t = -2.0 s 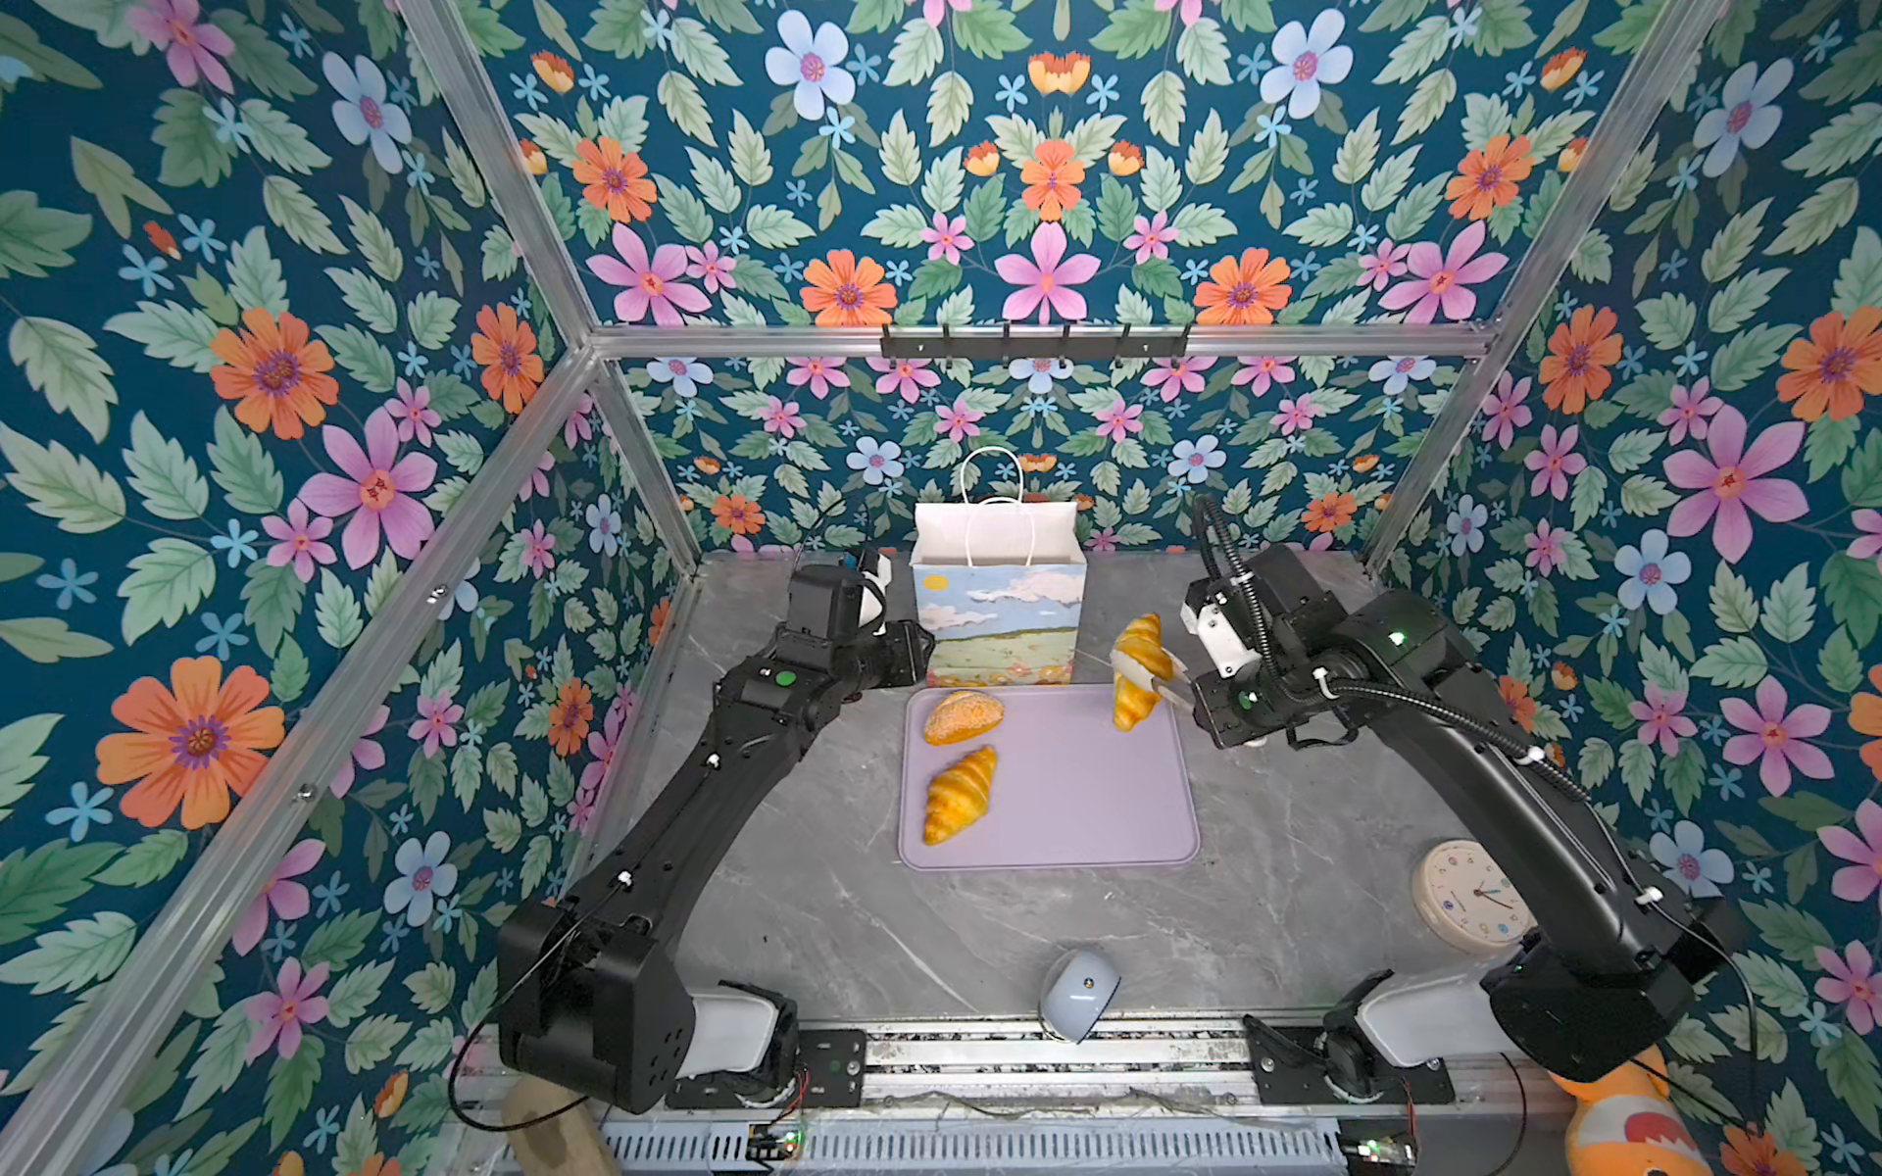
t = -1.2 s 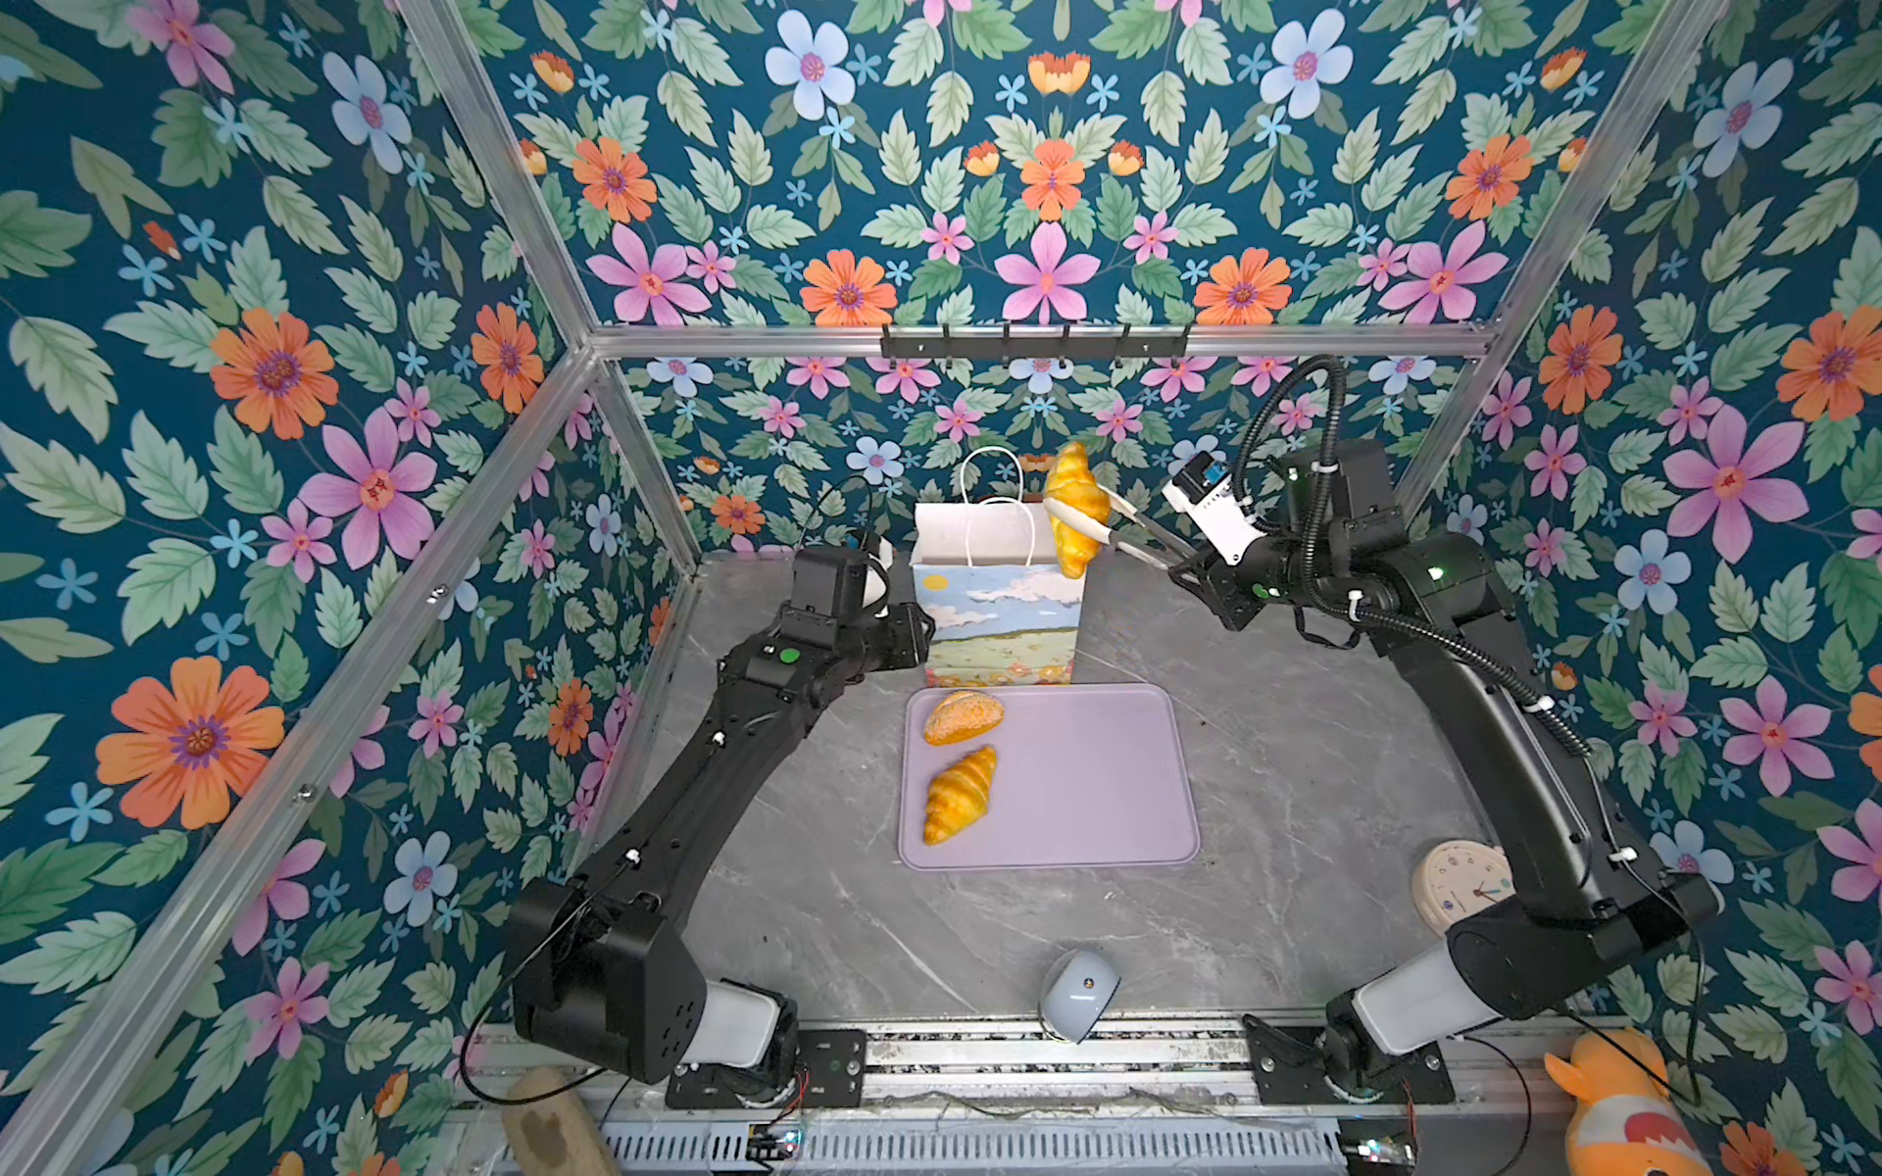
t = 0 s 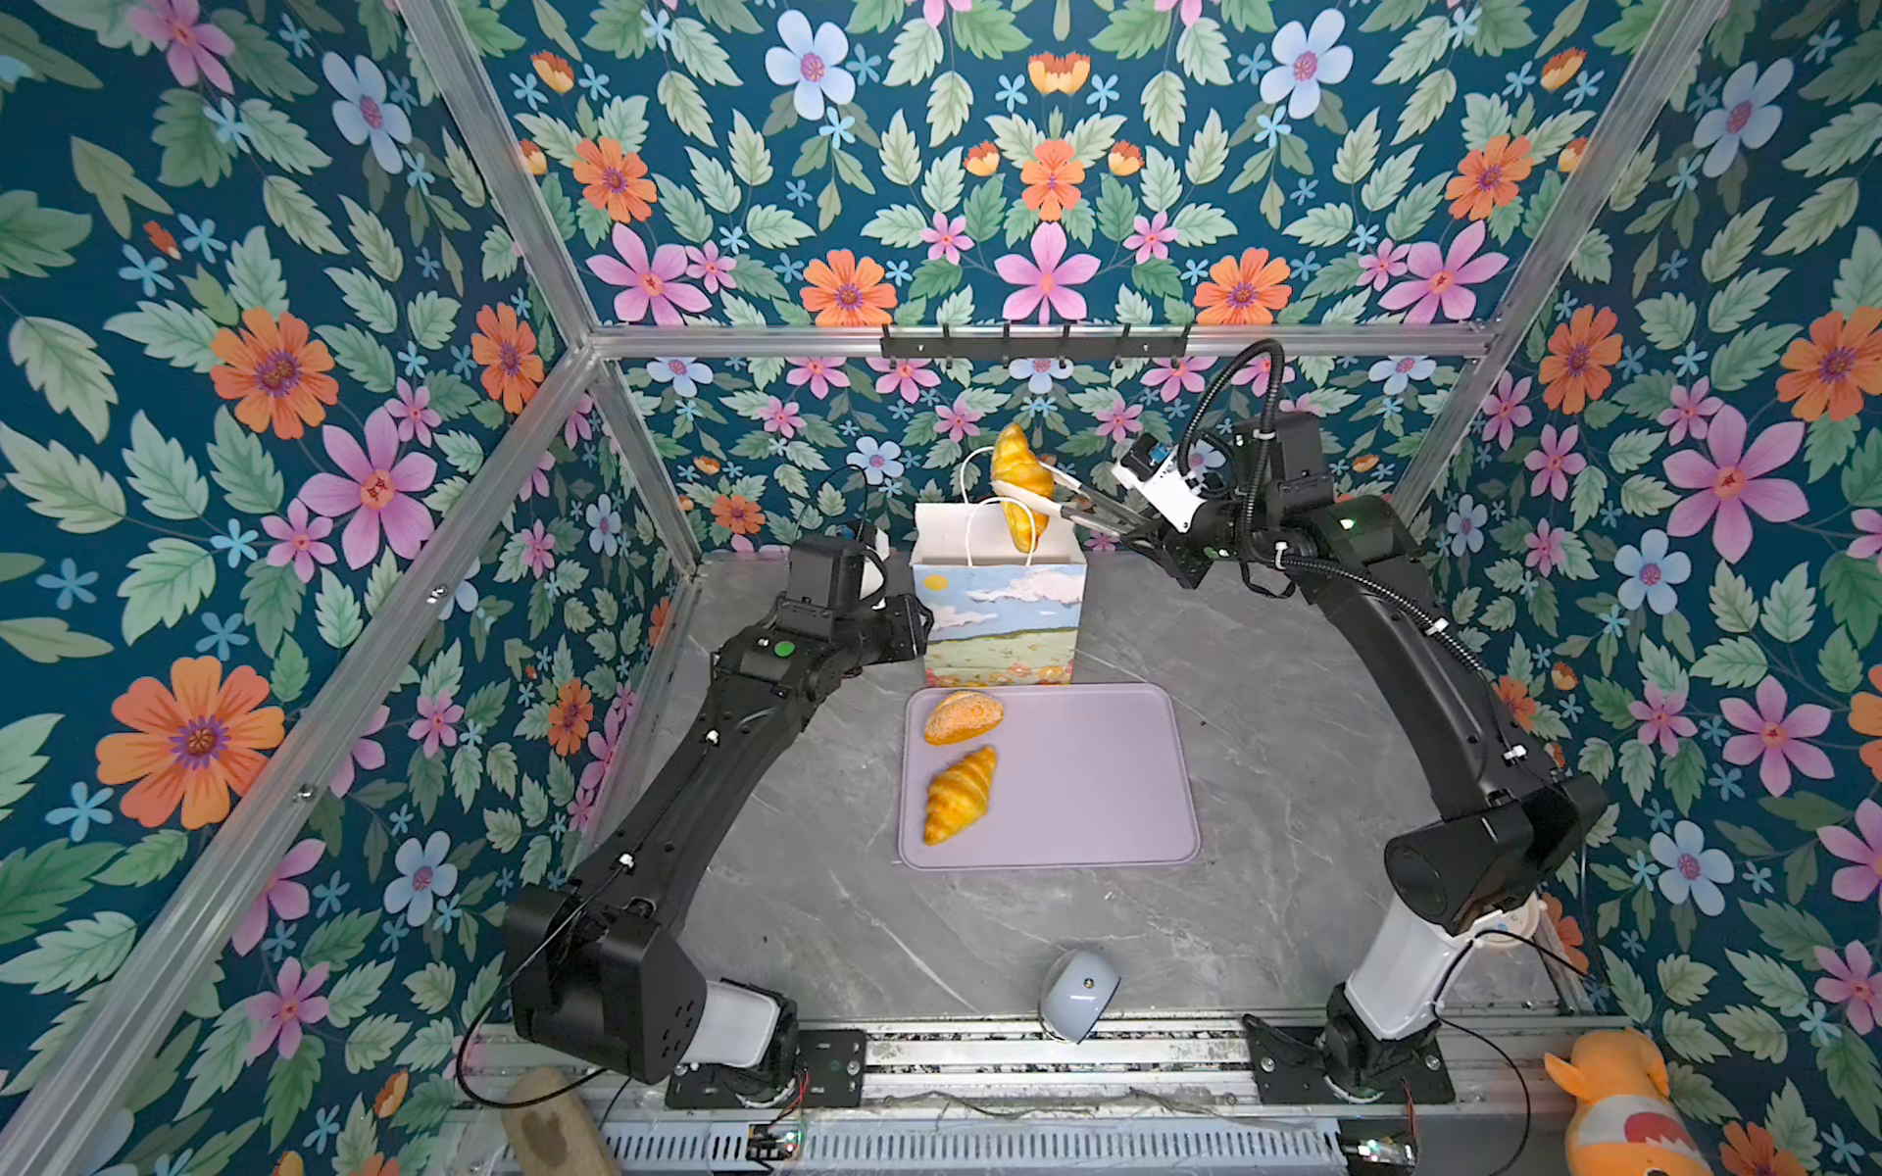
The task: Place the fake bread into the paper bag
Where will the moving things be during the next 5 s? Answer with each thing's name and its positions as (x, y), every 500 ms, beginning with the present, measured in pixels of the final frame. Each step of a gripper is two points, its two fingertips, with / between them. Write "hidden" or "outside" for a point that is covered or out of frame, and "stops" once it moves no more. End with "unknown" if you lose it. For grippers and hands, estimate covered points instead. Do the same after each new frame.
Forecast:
golden croissant: (1020, 488) (1015, 509) (1009, 531) (1006, 535) hidden hidden hidden hidden hidden hidden hidden
left gripper: (935, 617)/(929, 609) (937, 617)/(931, 609) (938, 617)/(932, 609) (935, 621)/(929, 612) (935, 623)/(929, 614) (932, 624)/(926, 616) (933, 631)/(927, 622) (935, 641)/(929, 632) (911, 693)/(904, 684) (871, 738)/(862, 729) (861, 751)/(852, 742)
right gripper: (994, 485)/(1026, 462) (990, 509)/(1019, 484) (985, 533)/(1012, 507) (978, 543)/(1013, 508) (976, 548)/(1019, 502) (997, 515)/(1039, 472) (1031, 477)/(1100, 444) (1026, 567)/(1085, 564) (1010, 713)/(1059, 706) (952, 775)/(993, 760) (926, 806)/(963, 776)

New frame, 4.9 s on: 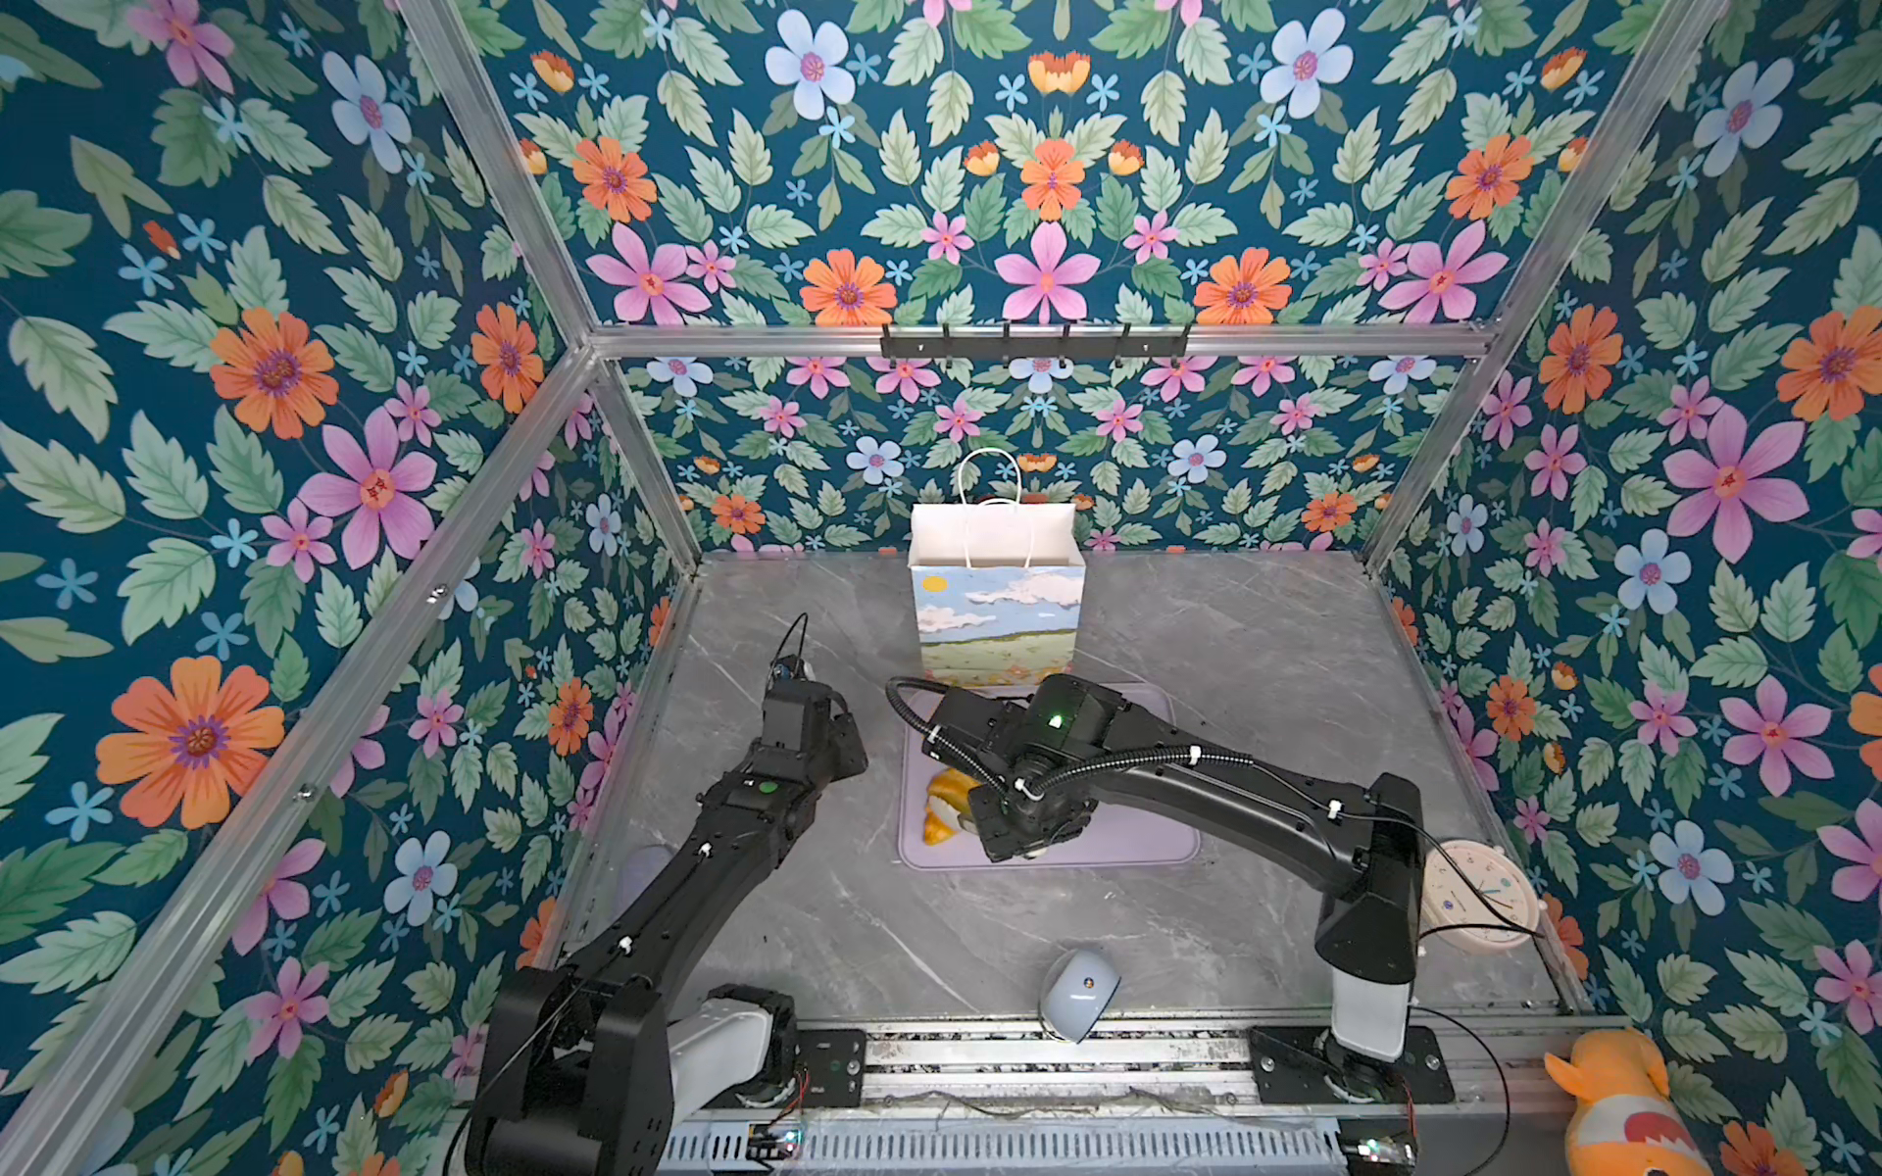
golden croissant: (953, 794) (951, 794) (950, 794) (962, 794) (1012, 774) (1031, 761) (1029, 761) (1029, 760) (1031, 754) (1050, 725) (1105, 660)
left gripper: (862, 750)/(853, 741) (858, 755)/(849, 746) (854, 760)/(845, 751) (853, 759)/(844, 750) (854, 753)/(845, 744) (857, 750)/(848, 741) (860, 746)/(851, 737) (863, 737)/(854, 728) (866, 724)/(857, 715) (875, 688)/(867, 679) (899, 620)/(893, 611)
right gripper: (926, 806)/(965, 776) (925, 808)/(959, 776) (924, 811)/(954, 776) (941, 800)/(976, 782) (1006, 787)/(1034, 766) (1020, 782)/(1050, 750) (999, 781)/(1036, 741) (1004, 766)/(1032, 741) (1008, 760)/(1034, 736) (1028, 732)/(1053, 707) (1076, 660)/(1106, 642)

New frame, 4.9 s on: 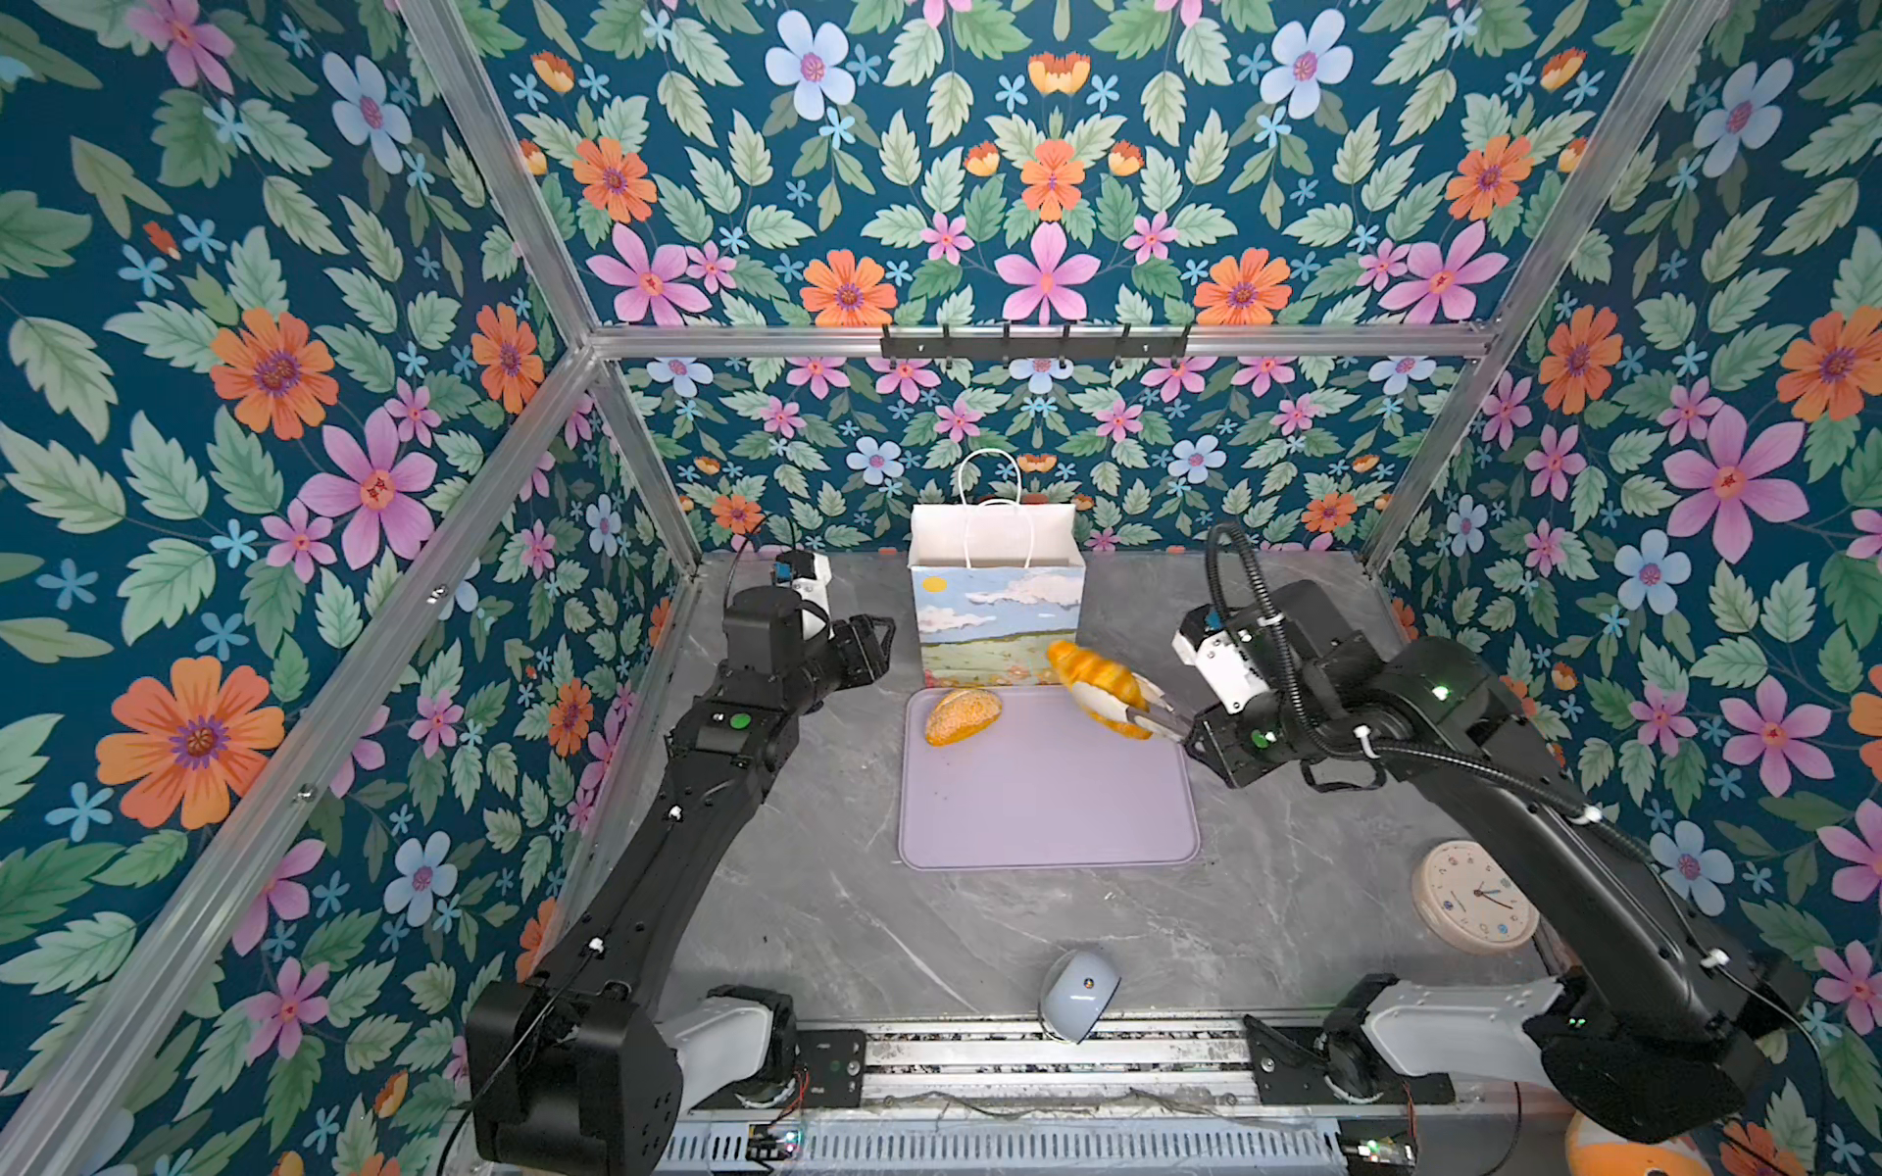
golden croissant: (1100, 685) (1125, 562) (1116, 476) (1069, 461) (1045, 465) (1020, 497) (1006, 521) (997, 536) hidden hidden hidden
left gripper: (894, 629)/(888, 620) (920, 583)/(914, 574) (936, 548)/(930, 539) (938, 542)/(932, 533) (938, 544)/(933, 535) (941, 544)/(935, 535) (941, 546)/(935, 538) (941, 549)/(935, 540) (940, 551)/(934, 542) (936, 555)/(930, 546) (930, 573)/(924, 564)
right gripper: (1070, 685)/(1100, 667) (1100, 558)/(1131, 542) (1093, 470)/(1124, 455) (1049, 459)/(1078, 441) (1027, 465)/(1057, 447) (1003, 500)/(1032, 479) (988, 524)/(1015, 504) (975, 543)/(1008, 516) (972, 556)/(1011, 516) (989, 535)/(1042, 502) (1027, 522)/(1096, 502)

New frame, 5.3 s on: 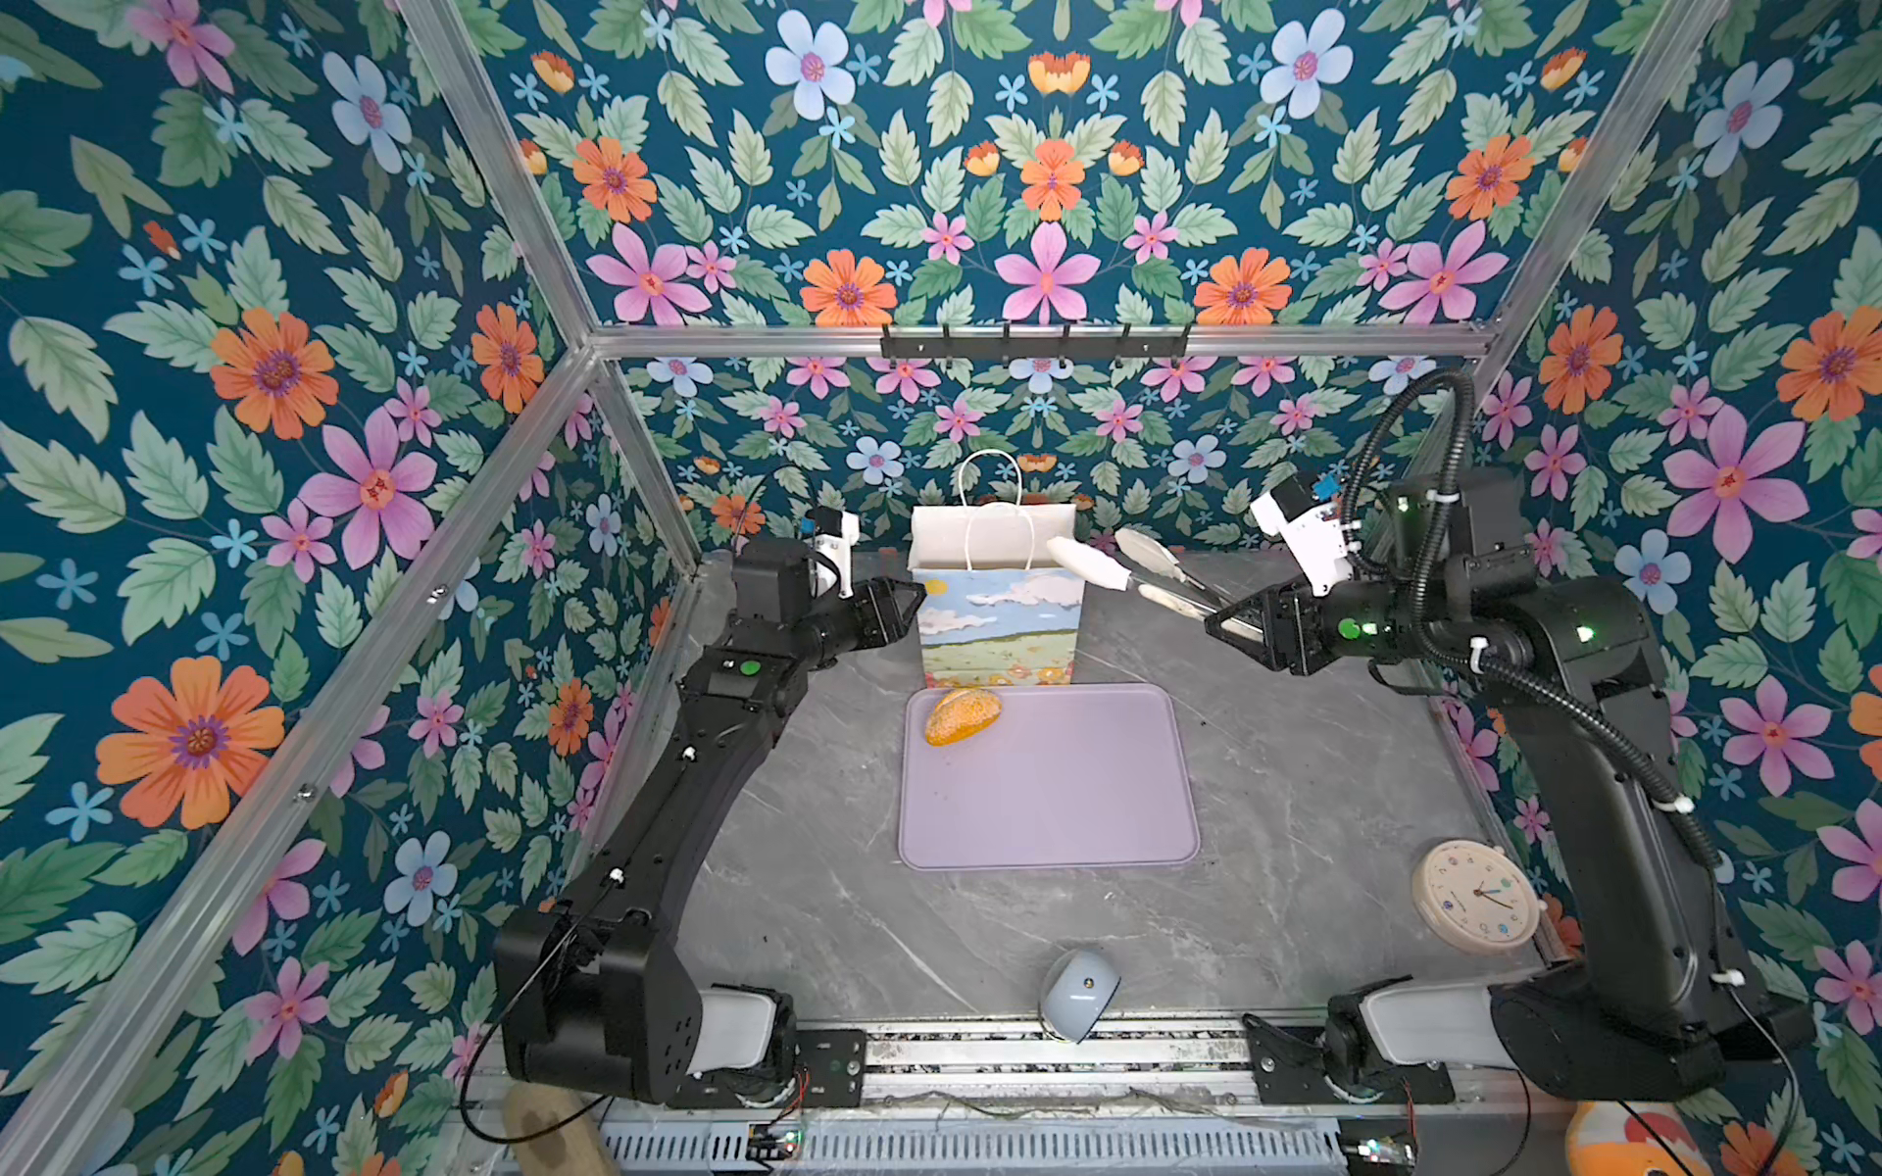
oval bread roll: (962, 714) (962, 714) (962, 714) (962, 714) (962, 714) (962, 714) (965, 720) (991, 732) (1014, 730) stops
left gripper: (926, 594)/(920, 585) (912, 614)/(906, 605) (884, 634)/(877, 626) (850, 650)/(841, 642) (843, 657)/(834, 648) (847, 661)/(838, 653) stops
right gripper: (1050, 541)/(1118, 532) (985, 653)/(1042, 642) (928, 724)/(972, 714) (887, 729)/(921, 723) (875, 724)/(908, 717) (894, 711)/(929, 700) (914, 723)/(950, 706) (956, 735)/(988, 717) (983, 731)/(1015, 713) (989, 723)/(1022, 705) (981, 715)/(1016, 697)

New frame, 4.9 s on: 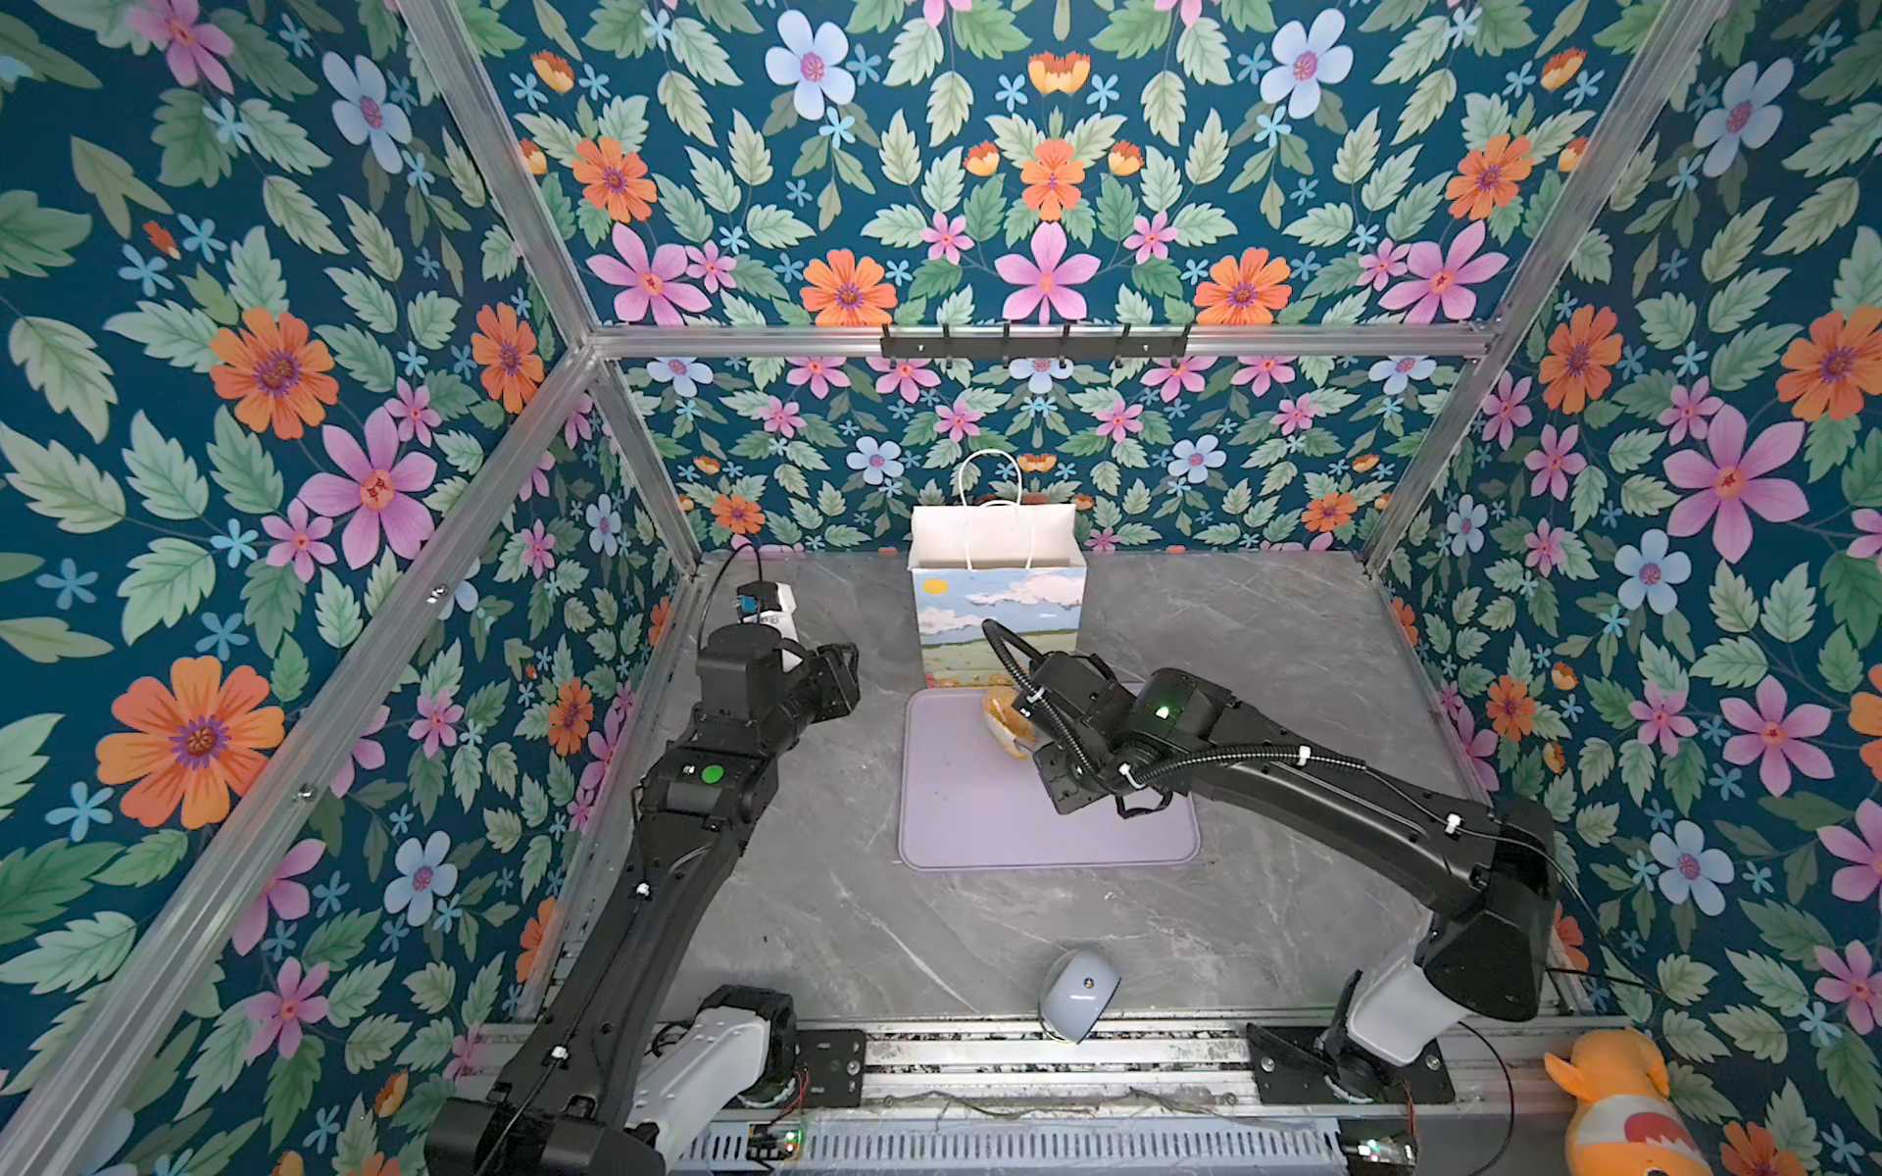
oval bread roll: (1015, 720) (1006, 720) (1001, 720) (998, 720) (998, 718) (1000, 714) (1048, 730) (1114, 709) (1180, 650) (1171, 569) (1128, 503)
left gripper: (859, 659)/(850, 650) (861, 661)/(852, 652) (862, 663)/(853, 654) (862, 664)/(853, 656) (862, 663)/(853, 655) (862, 661)/(853, 653) (868, 657)/(859, 648) (876, 643)/(868, 634) (886, 626)/(879, 617) (893, 592)/(887, 583) (908, 583)/(902, 574)
right gripper: (982, 714)/(1017, 697) (976, 717)/(1009, 699) (970, 721)/(1004, 701) (969, 721)/(1001, 703) (969, 715)/(1000, 699) (968, 706)/(1000, 694) (1011, 725)/(1045, 711) (1078, 704)/(1112, 690) (1146, 639)/(1180, 627) (1136, 560)/(1171, 546) (1092, 497)/(1128, 482)

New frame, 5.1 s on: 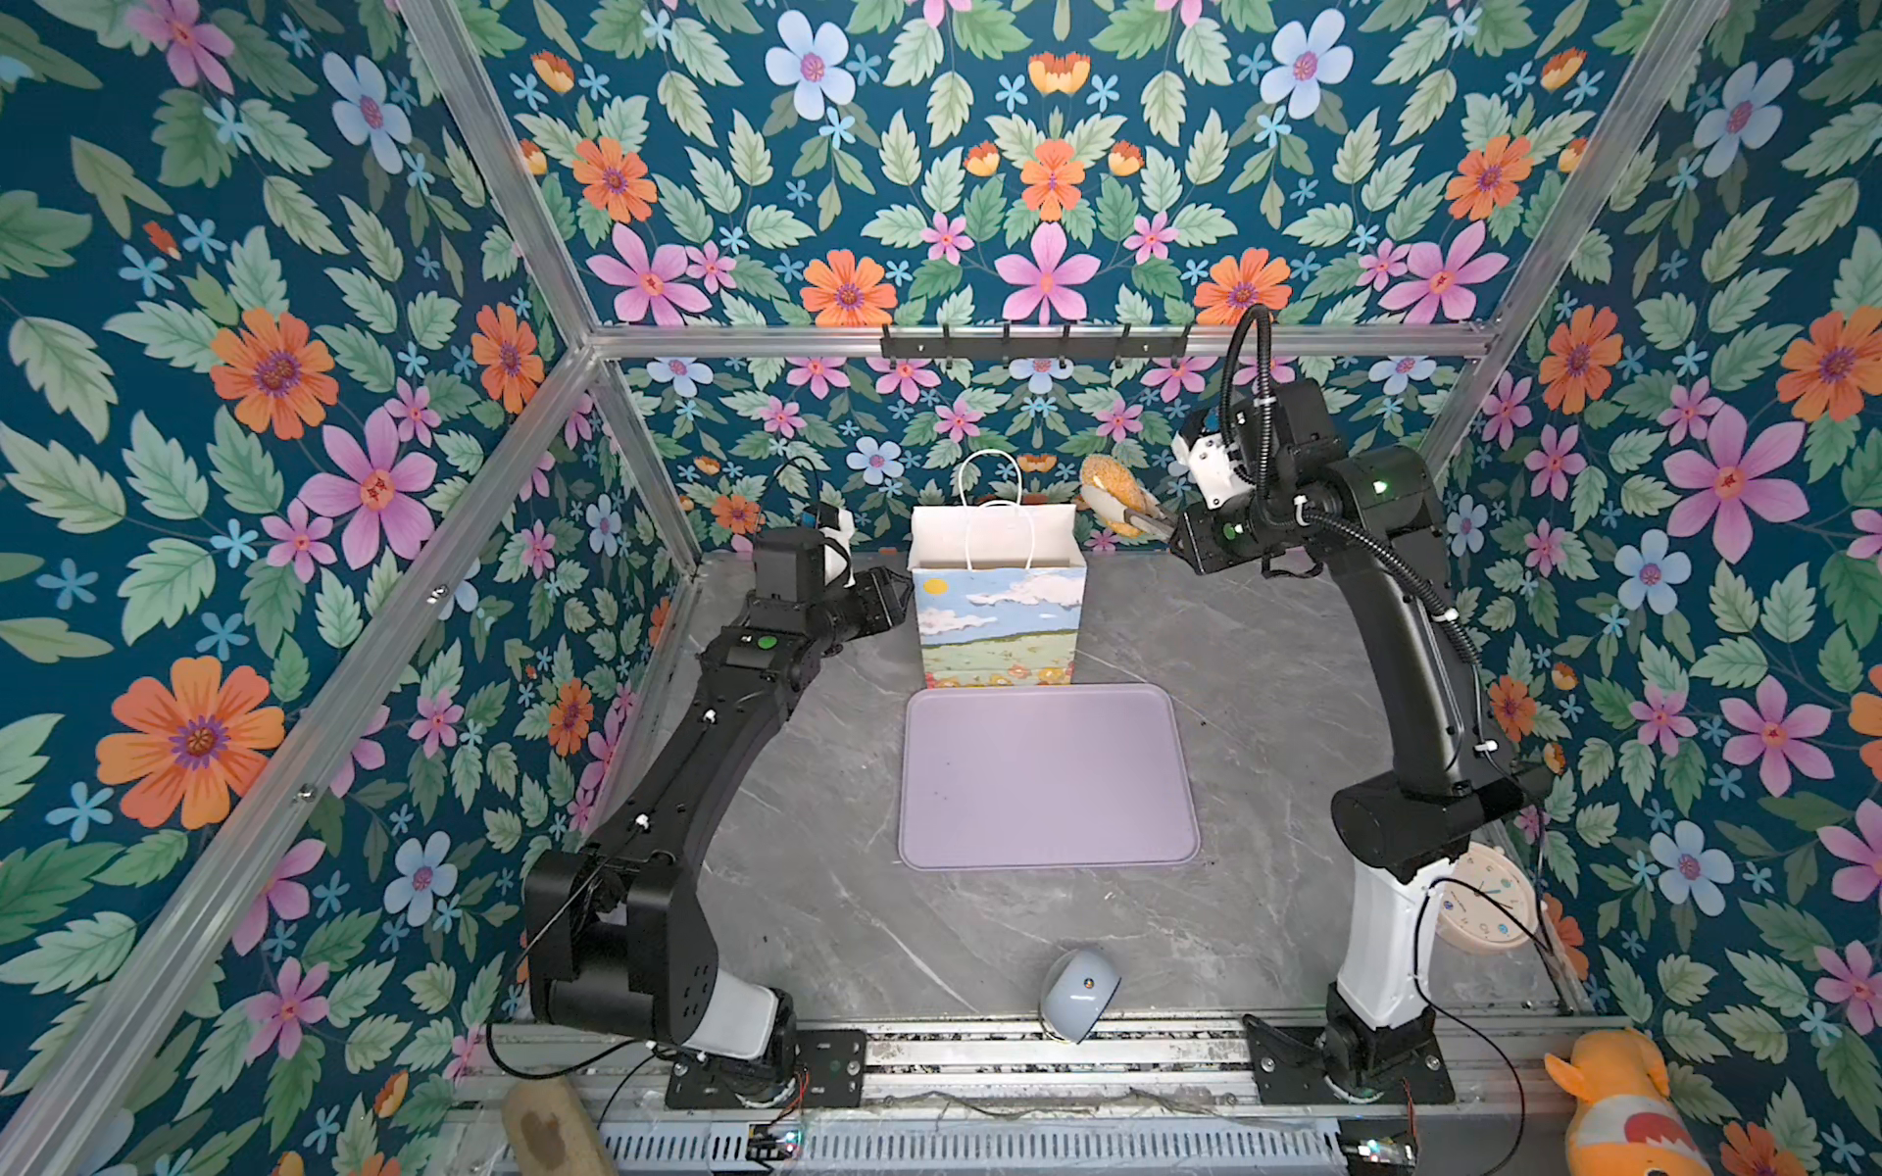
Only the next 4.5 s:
oval bread roll: (1118, 491) (1082, 491) (1046, 491) (1032, 493) (1029, 500) (1028, 503) (1033, 492) (1021, 499) (1010, 517) hidden
right gripper: (1082, 485)/(1118, 470) (1048, 488)/(1082, 472) (1013, 490)/(1046, 473) (1000, 496)/(1032, 476) (997, 504)/(1029, 482) (996, 509)/(1028, 486) (1002, 498)/(1035, 477) (991, 505)/(1024, 485) (982, 523)/(1013, 502) (974, 540)/(1012, 513)

